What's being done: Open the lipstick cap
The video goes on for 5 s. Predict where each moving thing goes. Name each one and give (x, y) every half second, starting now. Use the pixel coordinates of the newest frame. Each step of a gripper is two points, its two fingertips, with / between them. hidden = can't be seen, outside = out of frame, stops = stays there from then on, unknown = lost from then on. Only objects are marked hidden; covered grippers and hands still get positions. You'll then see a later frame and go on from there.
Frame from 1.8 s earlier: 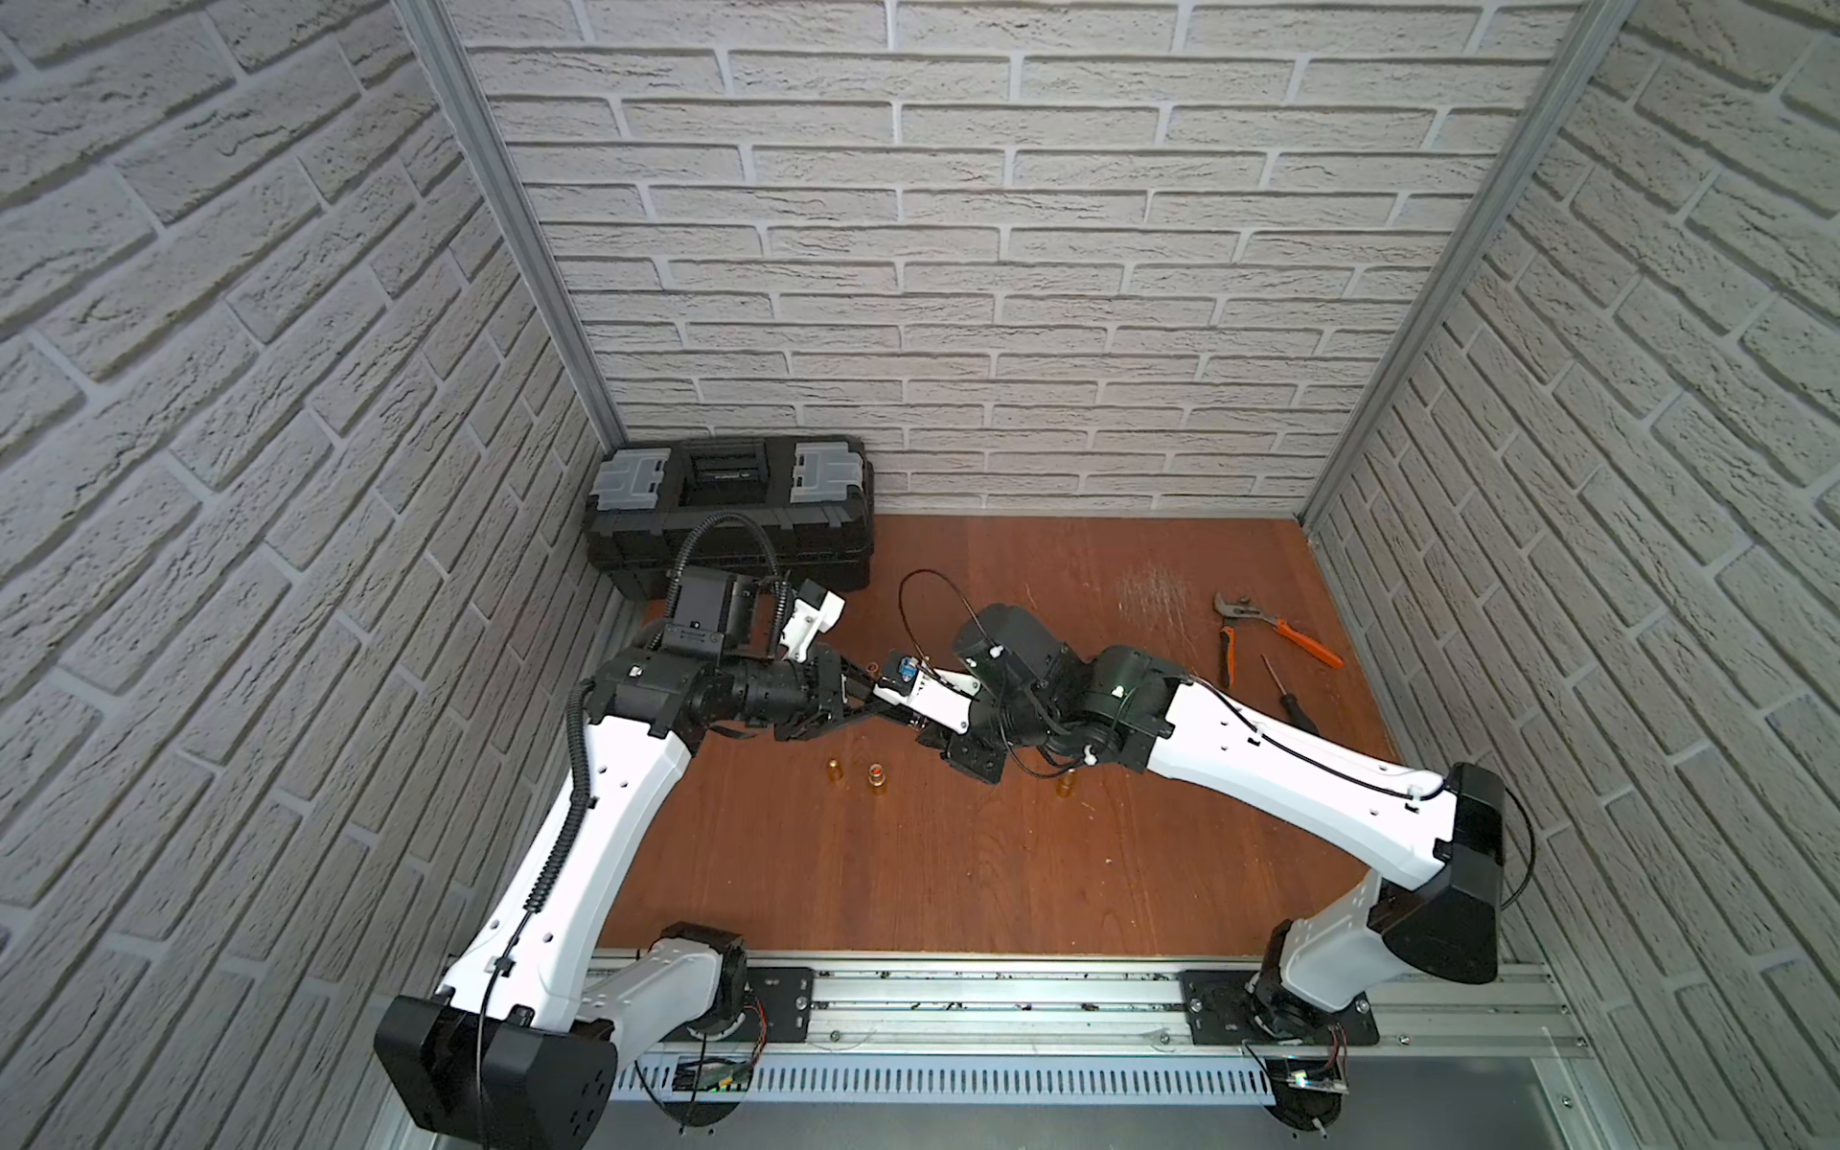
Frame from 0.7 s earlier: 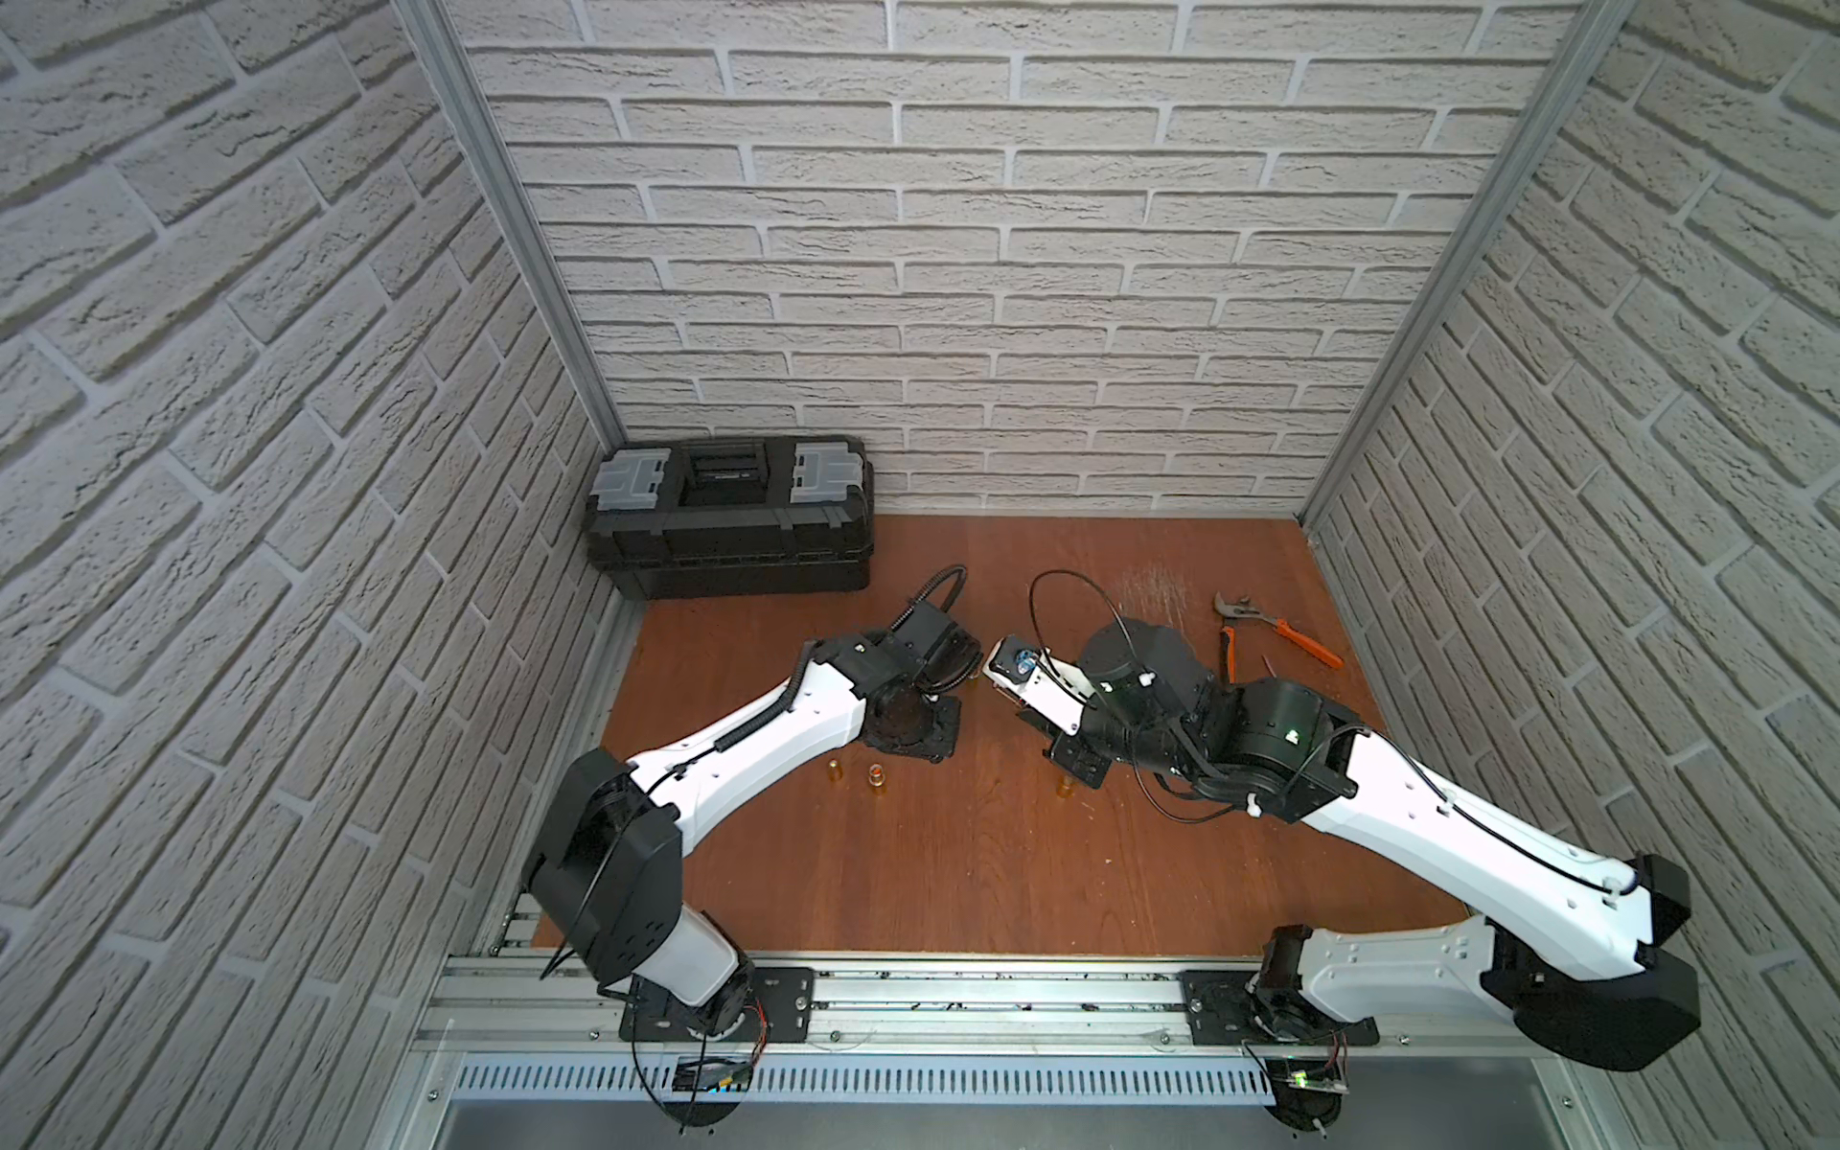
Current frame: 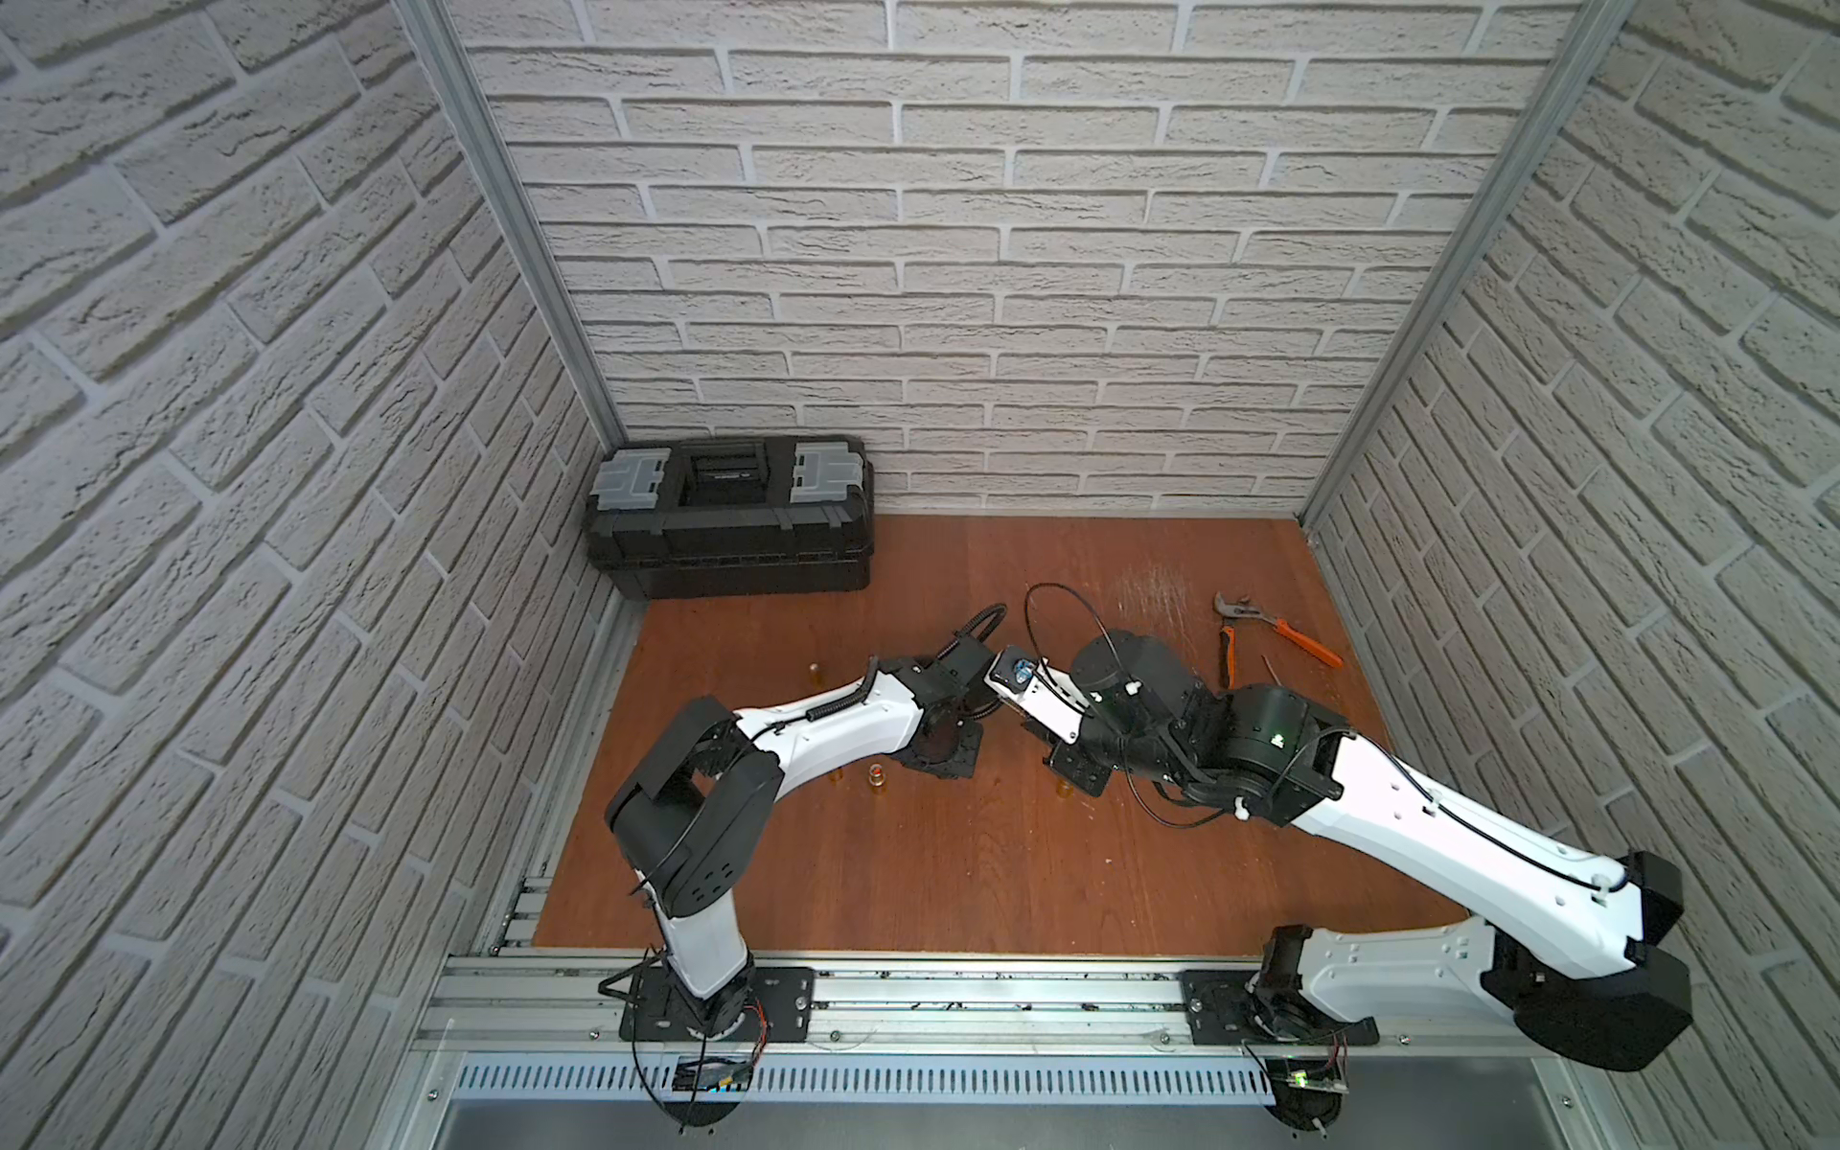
black and gold lipstick body: hidden hidden (975, 670) (944, 680) hidden hidden hidden hidden (972, 756) hidden hidden
robot's left gripper: (938, 760)/(951, 763) (928, 769)/(945, 773) (921, 740)/(956, 746) (875, 682)/(907, 662) (902, 707)/(930, 689) (920, 709)/(937, 699) (922, 702)/(931, 697) (908, 695)/(916, 691) (953, 720)/(964, 720) (974, 736)/(985, 739) (977, 742)/(988, 746)
robot's right gripper: (1029, 722)/(1036, 709) (1027, 725)/(1034, 712) (1026, 729)/(1032, 716) (986, 737)/(992, 725) (944, 728)/(950, 716) (935, 726)/(941, 714) (935, 725)/(941, 713) (944, 719)/(957, 695) (1051, 686)/(1073, 659) (1083, 691)/(1108, 664) (1076, 694)/(1101, 667)

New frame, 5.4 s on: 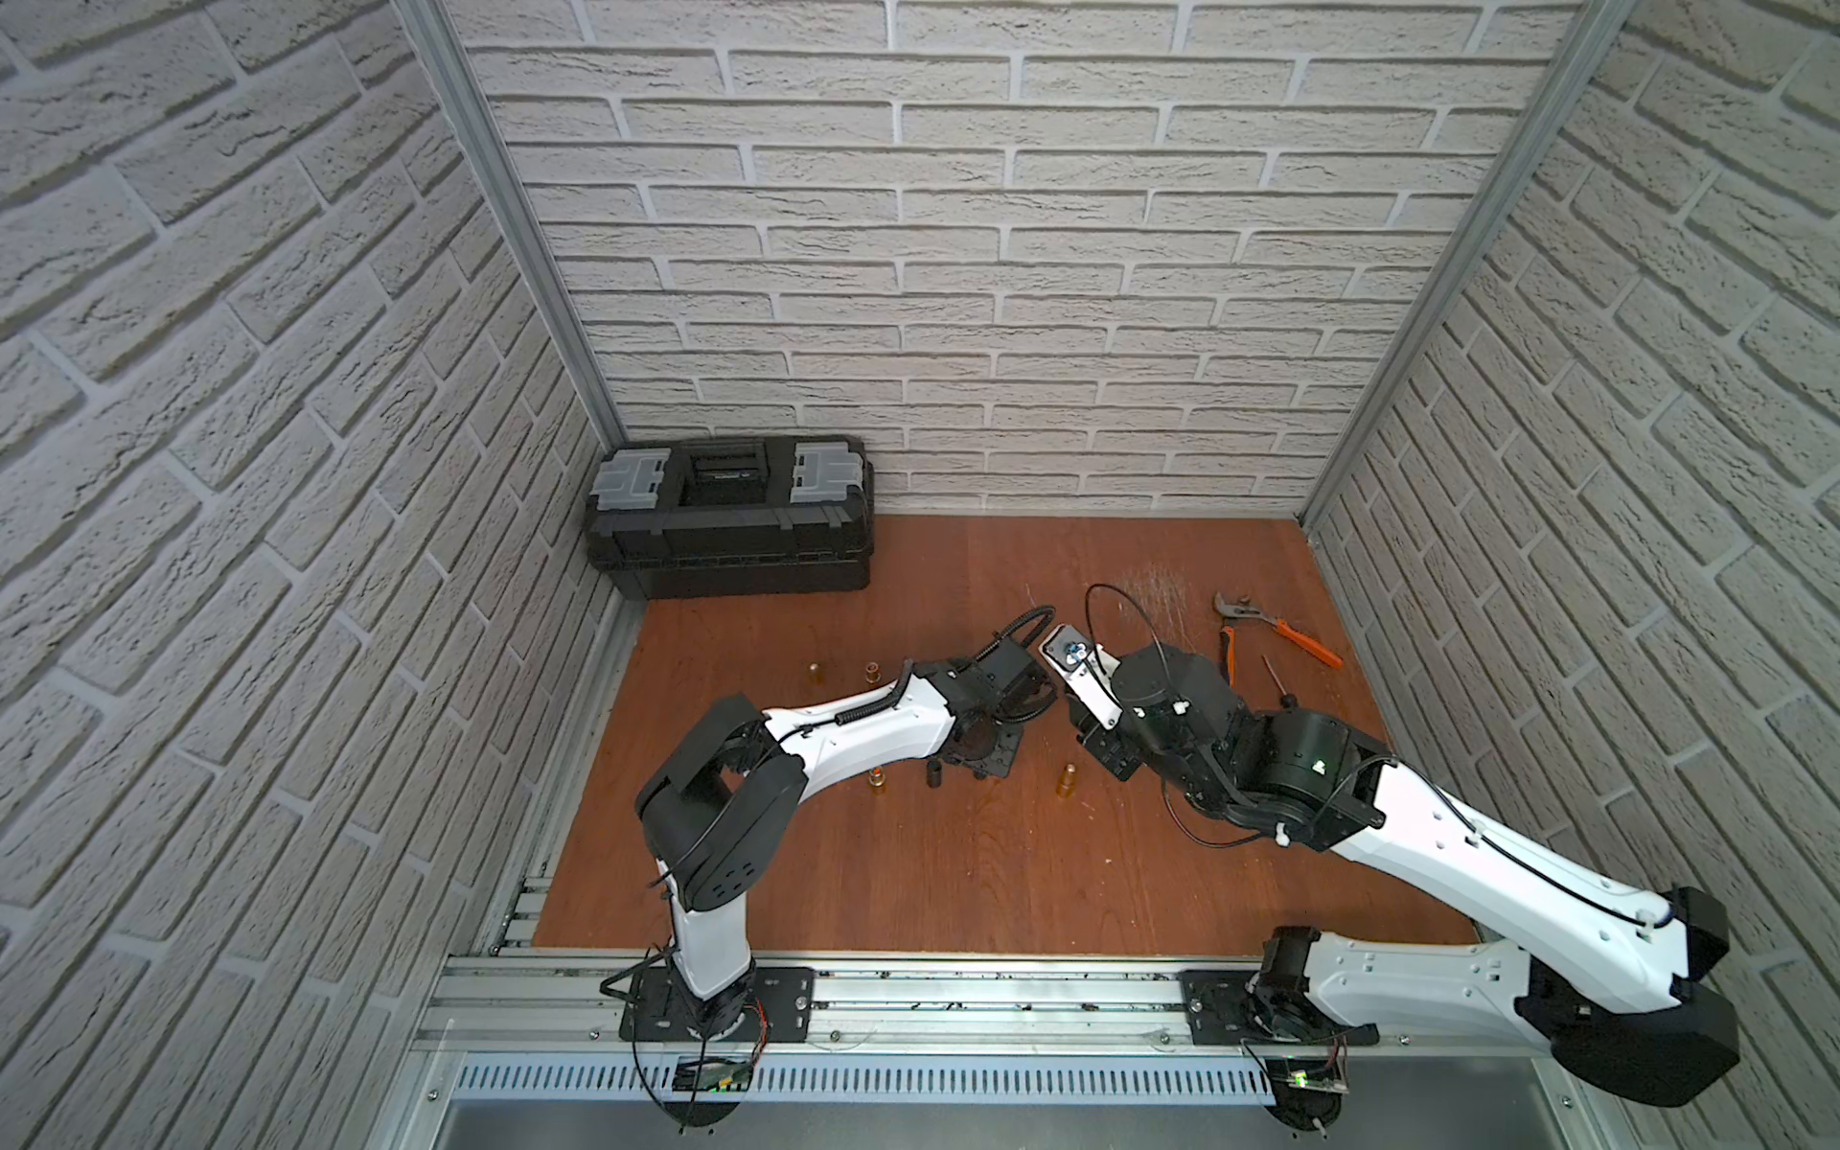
gold lipstick cap: (1067, 773) (1067, 773) (1067, 773) (1067, 773) hidden hidden hidden hidden (1015, 681) (996, 688) (971, 691)
gold lipstick body: (1064, 785) (1064, 785) (1064, 785) (1064, 785) (1064, 785) (1064, 785) (1064, 785) (1059, 773) (1036, 716) (1014, 701) (994, 706)
robot's left gripper: (979, 749)/(991, 753) (964, 749)/(994, 761) (1000, 703)/(1038, 718) (1053, 743)/(1088, 764) (1054, 765)/(1086, 786) (1061, 768)/(1082, 783) (1061, 770)/(1083, 786) (1067, 775)/(1077, 781) (1038, 685)/(1049, 688) (1000, 695)/(1010, 694) (990, 701)/(999, 699)
robot's right gripper: (1072, 696)/(1096, 669) (1072, 696)/(1096, 669) (1095, 668)/(1123, 640) (1180, 674)/(1214, 648) (1182, 684)/(1216, 660) (1172, 689)/(1206, 665) (1176, 687)/(1210, 663) (1172, 689)/(1204, 665) (1127, 729)/(1152, 702) (1051, 738)/(1071, 707) (1002, 720)/(1010, 704)

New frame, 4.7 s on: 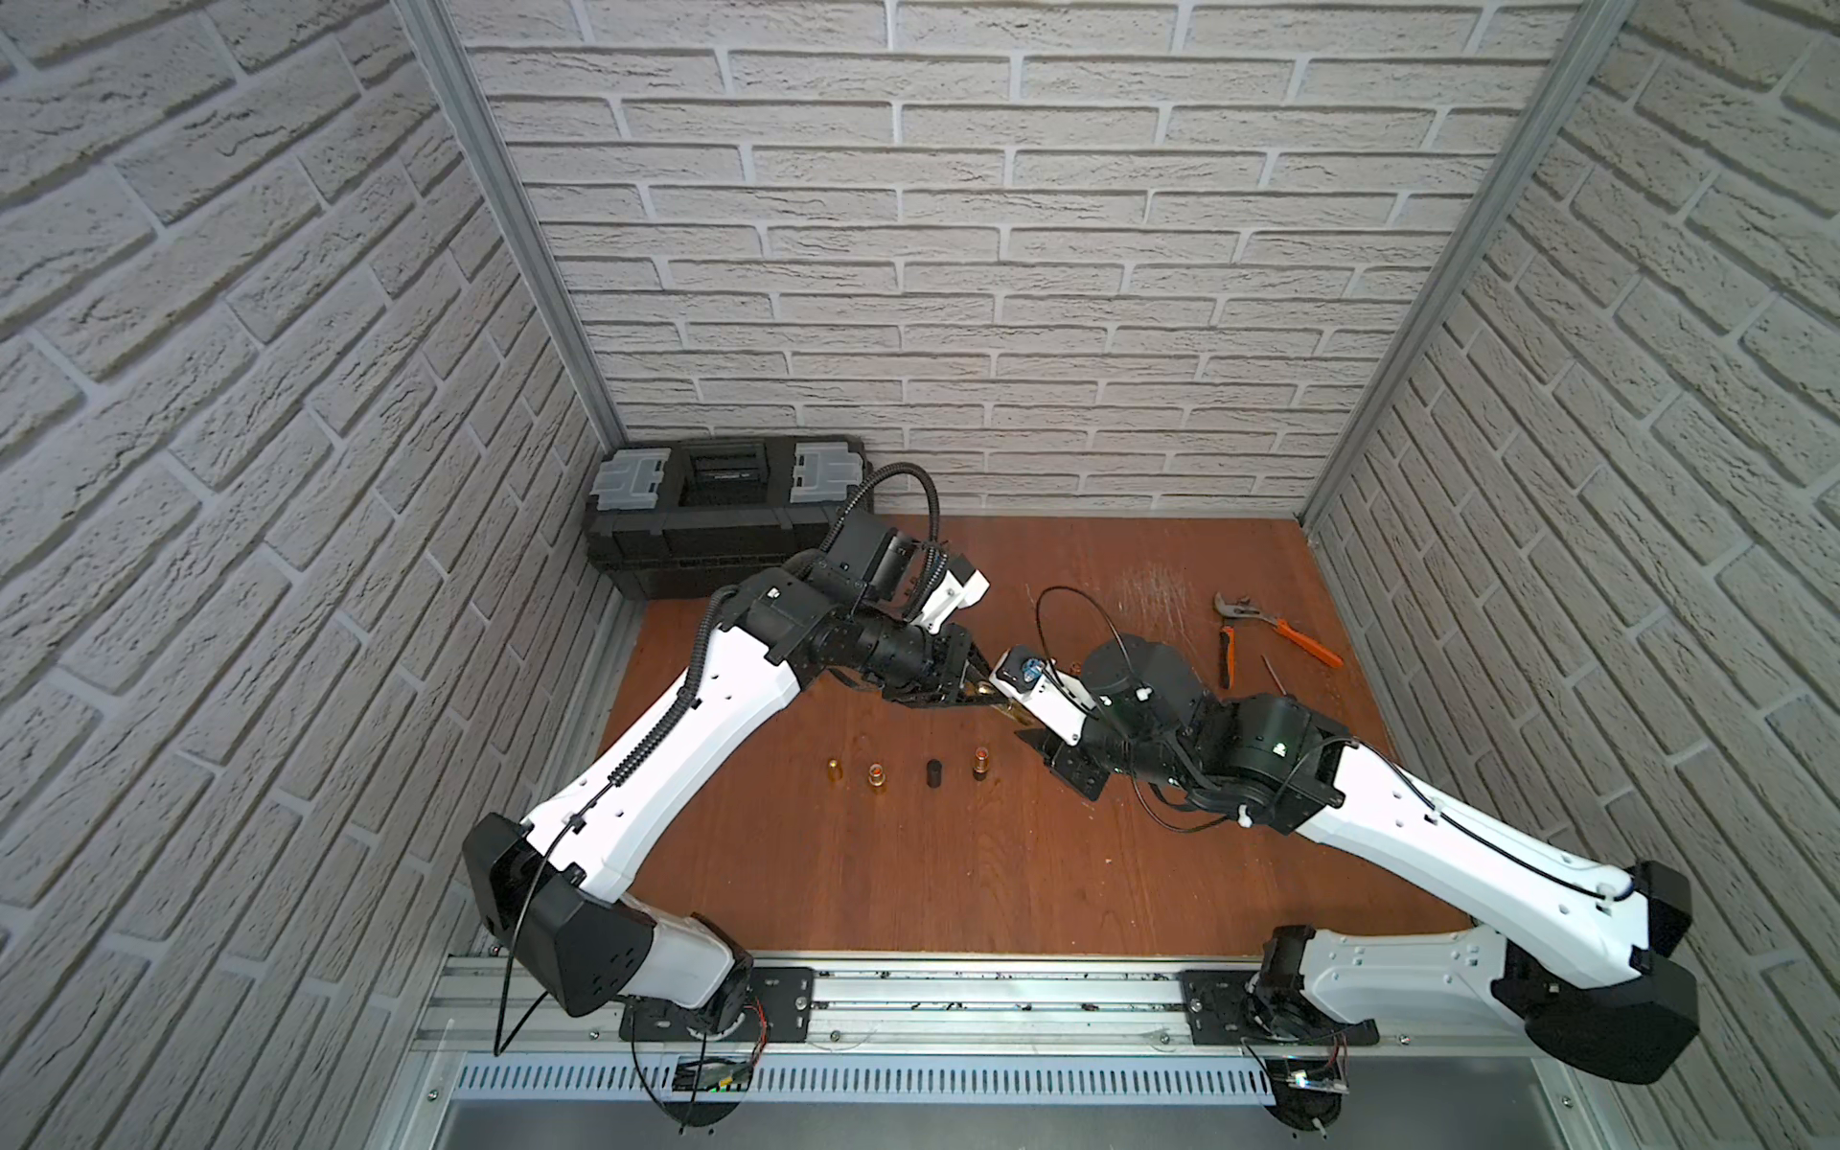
gold lipstick cap: (983, 693) (963, 690) (955, 681) hidden hidden hidden hidden (1038, 762) stops
gold lipstick body: (1006, 707) (986, 704) (1004, 694) (1083, 687) (1144, 683) (1129, 691) (1124, 693) (1121, 693) (1070, 687) hidden hidden
robot's left gripper: (995, 698)/(1004, 697) (984, 696)/(993, 694) (955, 666)/(963, 662) (989, 681)/(1000, 681) (1045, 742)/(1056, 747) (1042, 758)/(1052, 764) (1037, 763)/(1047, 769) (1027, 738)/(1056, 752) (981, 613)/(1019, 604) (982, 666)/(1016, 655) (990, 669)/(1015, 662)
robot's right gripper: (1021, 732)/(1037, 704) (998, 716)/(1004, 703) (1015, 714)/(1021, 702) (1088, 708)/(1096, 696) (1155, 701)/(1166, 690) (1140, 708)/(1150, 698) (1138, 713)/(1147, 702) (1136, 714)/(1146, 703) (1091, 716)/(1100, 705) (1014, 704)/(1021, 693) (1003, 696)/(1011, 685)

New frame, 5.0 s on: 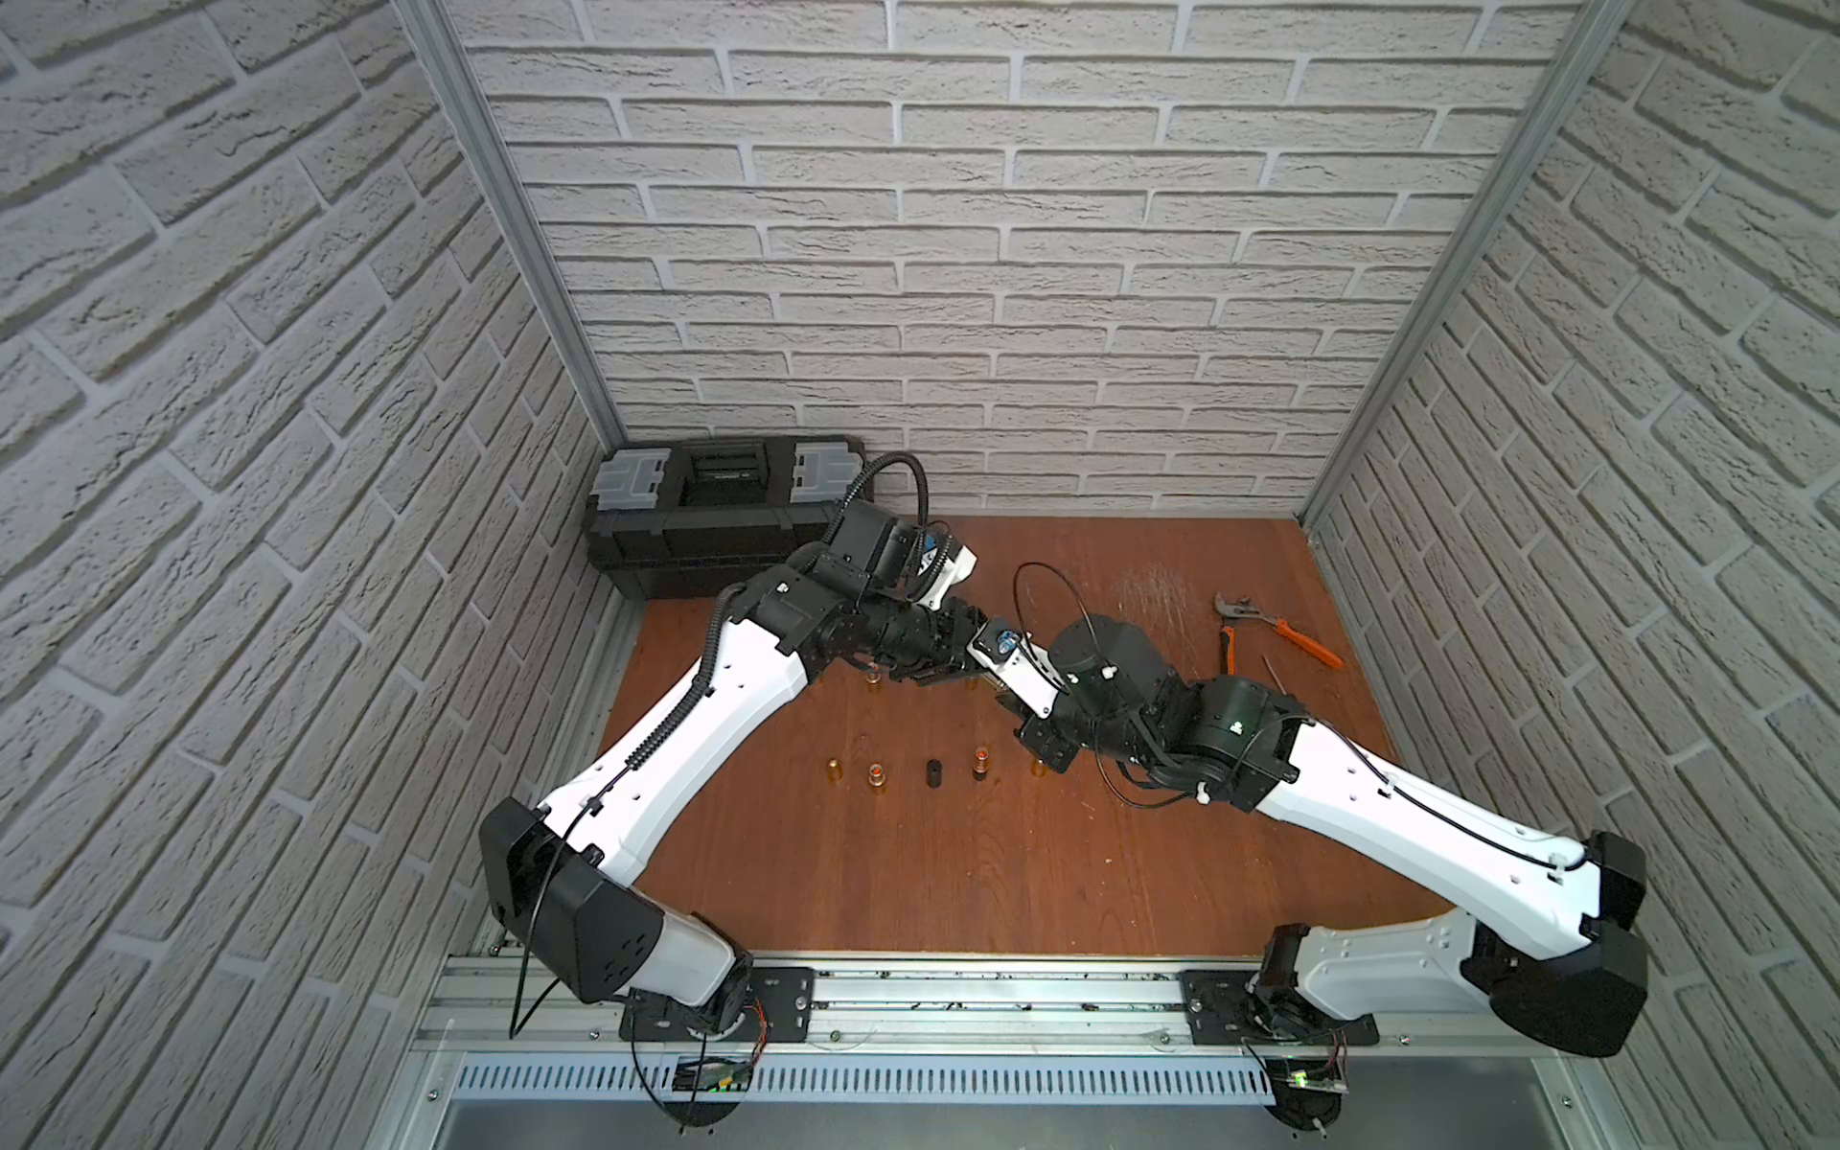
gold lipstick body: hidden hidden hidden hidden (1003, 673) hidden hidden hidden hidden (1090, 753) (1090, 753)
robot's left gripper: (990, 669)/(1015, 662) (990, 673)/(1010, 668) (997, 669)/(1007, 666) (998, 665)/(1006, 663) (991, 653)/(1001, 651) (1051, 701)/(1062, 704) (1084, 724)/(1094, 730) (1091, 734)/(1100, 740) (1090, 741)/(1102, 749) (1086, 718)/(1118, 740) (914, 615)/(984, 620)
robot's right gripper: (1003, 696)/(1011, 685) (1005, 690)/(1012, 679) (1002, 690)/(1010, 679) (1001, 691)/(1019, 667) (1039, 675)/(1062, 649) (1152, 670)/(1184, 645) (1174, 681)/(1209, 656) (1167, 682)/(1202, 658) (1166, 683)/(1200, 658) (1144, 694)/(1203, 650) (1156, 658)/(1249, 618)

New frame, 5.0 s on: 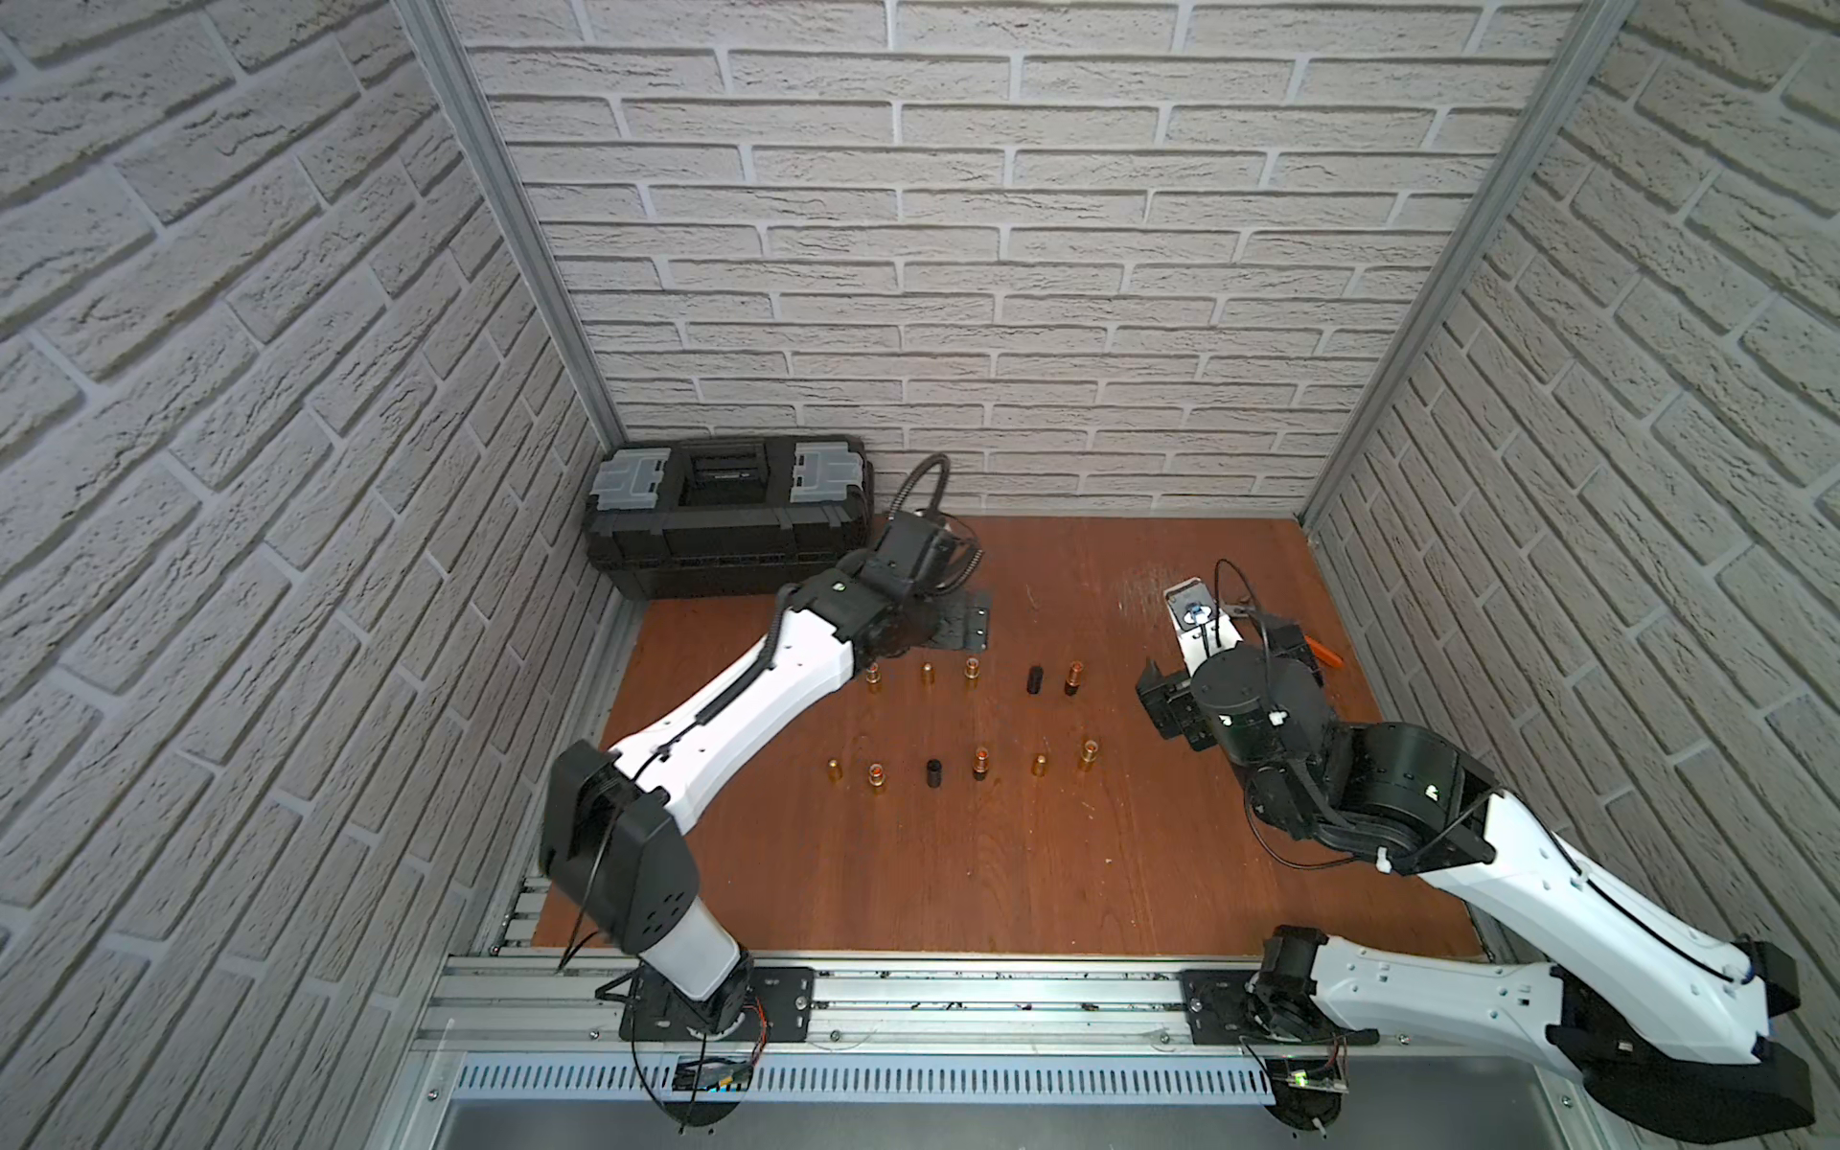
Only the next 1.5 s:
robot's left gripper: (914, 615)/(984, 620) (721, 677)/(791, 665) (704, 684)/(771, 680) (700, 683)/(766, 677)
robot's right gripper: (1156, 658)/(1249, 618) (1159, 671)/(1239, 649) (1180, 672)/(1255, 668) (1152, 681)/(1217, 671)

